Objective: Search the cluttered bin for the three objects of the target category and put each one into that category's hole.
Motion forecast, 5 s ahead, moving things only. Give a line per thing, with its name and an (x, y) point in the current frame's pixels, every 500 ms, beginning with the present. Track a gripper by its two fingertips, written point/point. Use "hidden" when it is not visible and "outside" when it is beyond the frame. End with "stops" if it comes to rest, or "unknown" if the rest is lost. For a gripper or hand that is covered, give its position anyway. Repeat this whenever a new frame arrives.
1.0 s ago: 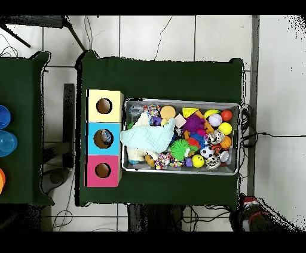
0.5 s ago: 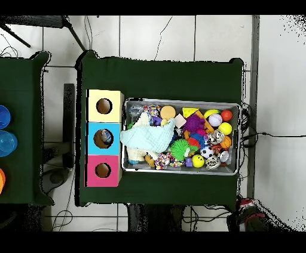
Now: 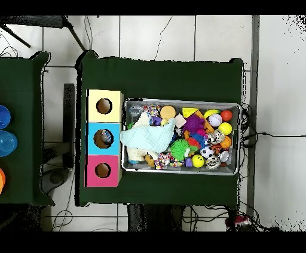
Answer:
gripper: (238, 212)/(242, 222) (229, 223)/(234, 232) (213, 214)/(217, 224) (199, 206)/(202, 215) (196, 199)/(198, 209) (187, 194)/(188, 204) (185, 194)/(185, 203) (192, 194)/(192, 204) (196, 204)/(197, 213) (204, 213)/(205, 223) (210, 212)/(213, 222)

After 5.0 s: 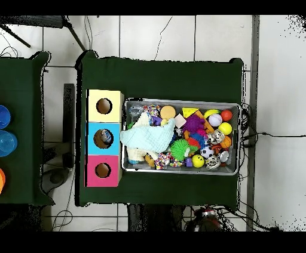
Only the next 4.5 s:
gripper: (210, 212)/(213, 222) (207, 201)/(209, 211) (212, 200)/(213, 210) (206, 194)/(207, 204) (196, 190)/(197, 199) (193, 194)/(195, 203) (193, 204)/(196, 213) (198, 206)/(200, 216) (193, 209)/(195, 219) (185, 204)/(186, 213)

